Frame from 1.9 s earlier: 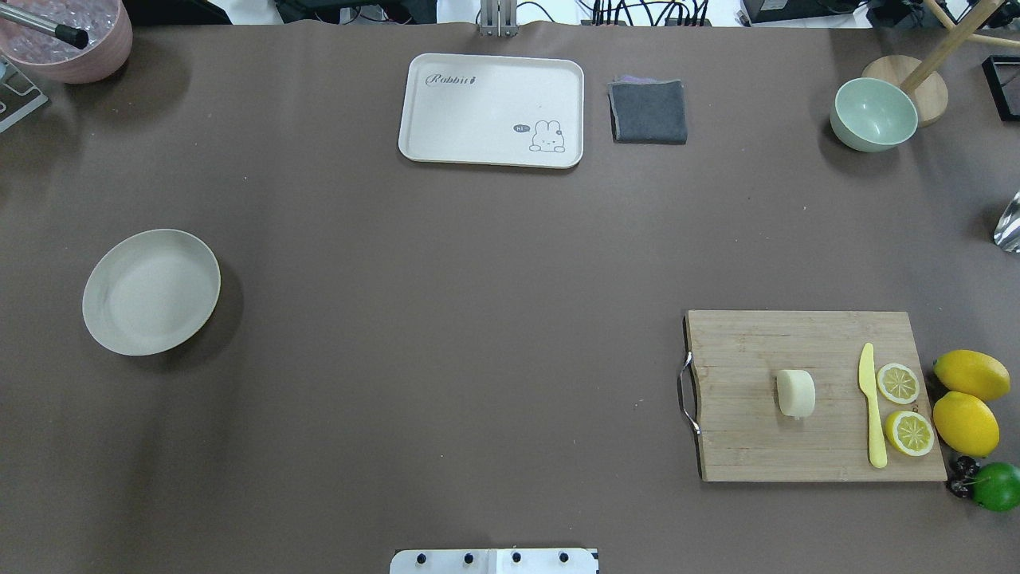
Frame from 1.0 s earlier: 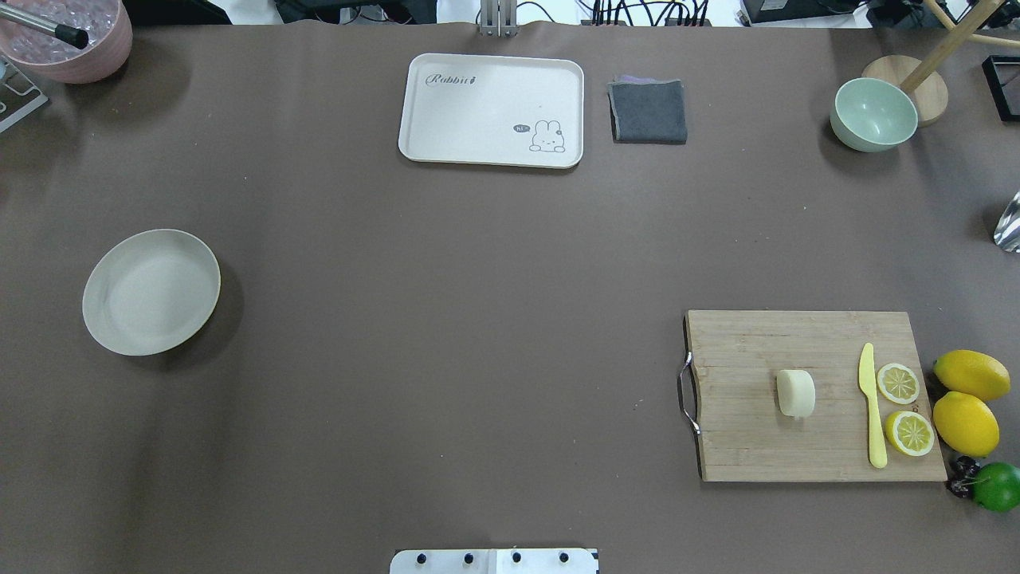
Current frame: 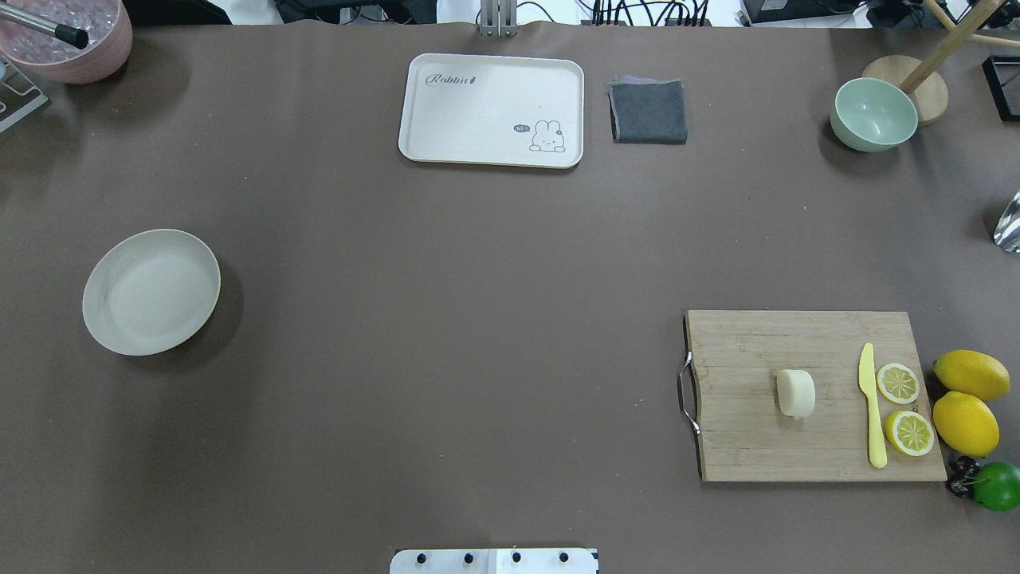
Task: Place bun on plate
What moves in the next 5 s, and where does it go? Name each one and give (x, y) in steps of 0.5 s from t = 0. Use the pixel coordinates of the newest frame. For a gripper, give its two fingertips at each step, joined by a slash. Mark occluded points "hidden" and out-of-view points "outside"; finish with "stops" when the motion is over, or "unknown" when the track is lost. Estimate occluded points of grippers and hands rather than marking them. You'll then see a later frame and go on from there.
round white plate: (151, 292) (151, 292) (151, 292) (151, 292) (151, 292) (151, 292) (165, 293) (234, 270) (337, 261) (433, 274) (468, 297)
robot's left gripper: outside outside outside outside/(17, 221) (55, 260)/(98, 270) (76, 285)/(112, 293) (105, 288)/(108, 289) (150, 268)/(153, 268) (283, 261)/(285, 261) (397, 288)/(400, 287) (434, 311)/(437, 311)
robot's right gripper: outside outside outside (944, 244)/(1012, 241) (904, 252)/(968, 250) stops

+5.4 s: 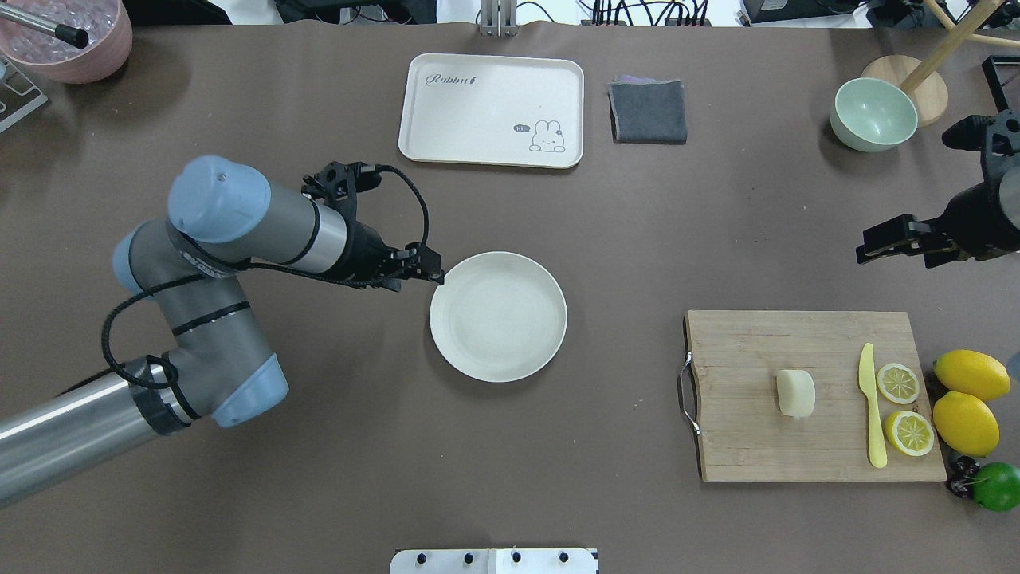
white steamed bun: (795, 392) (795, 392) (795, 392) (795, 392) (795, 392) (791, 392) (792, 384) (771, 357) (677, 325) (557, 307) (533, 313)
robot's left gripper: (408, 287)/(442, 282) (255, 192)/(312, 189) (85, 131)/(145, 141) (58, 125)/(118, 136) (54, 128)/(114, 140) (48, 134)/(108, 146) (47, 135)/(107, 147) (47, 135)/(108, 147) (39, 137)/(100, 148) (25, 139)/(86, 149) (22, 140)/(84, 151)
robot's right gripper: (862, 257)/(926, 260) (808, 295)/(872, 301) (772, 341)/(837, 347) (773, 382)/(834, 384) (776, 394)/(821, 395) (774, 395)/(809, 396) (777, 392)/(806, 393) (781, 365)/(801, 367) (665, 322)/(686, 325) (539, 298)/(560, 304) (494, 304)/(539, 315)

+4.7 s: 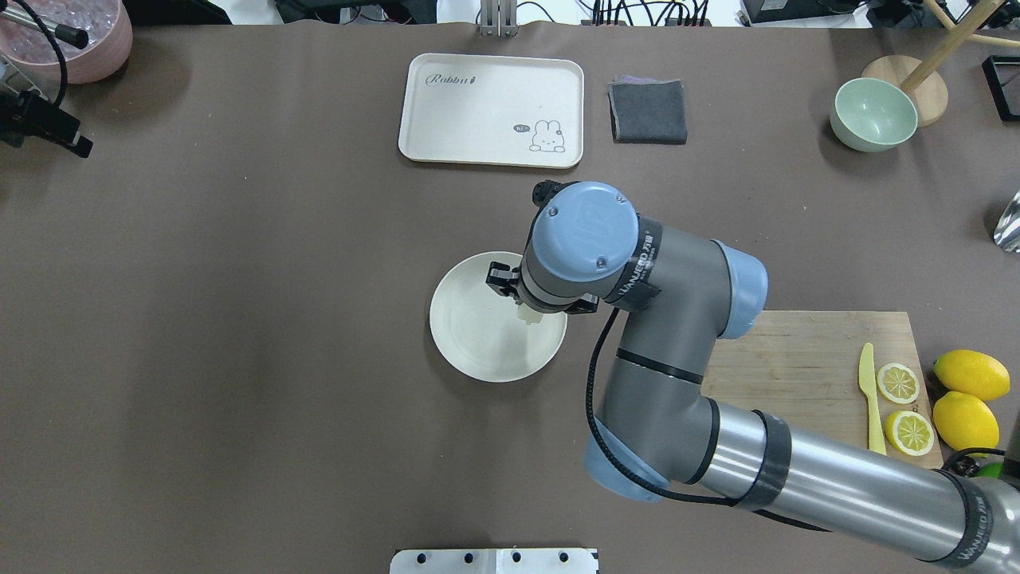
robot's left gripper: (23, 140)/(85, 150) (19, 140)/(81, 149) outside outside outside outside outside outside outside outside outside
robot's right gripper: (512, 301)/(537, 308) (484, 302)/(544, 317) (497, 276)/(561, 293) (600, 213)/(666, 227) (749, 173)/(818, 178) (965, 166)/outside outside outside outside outside outside

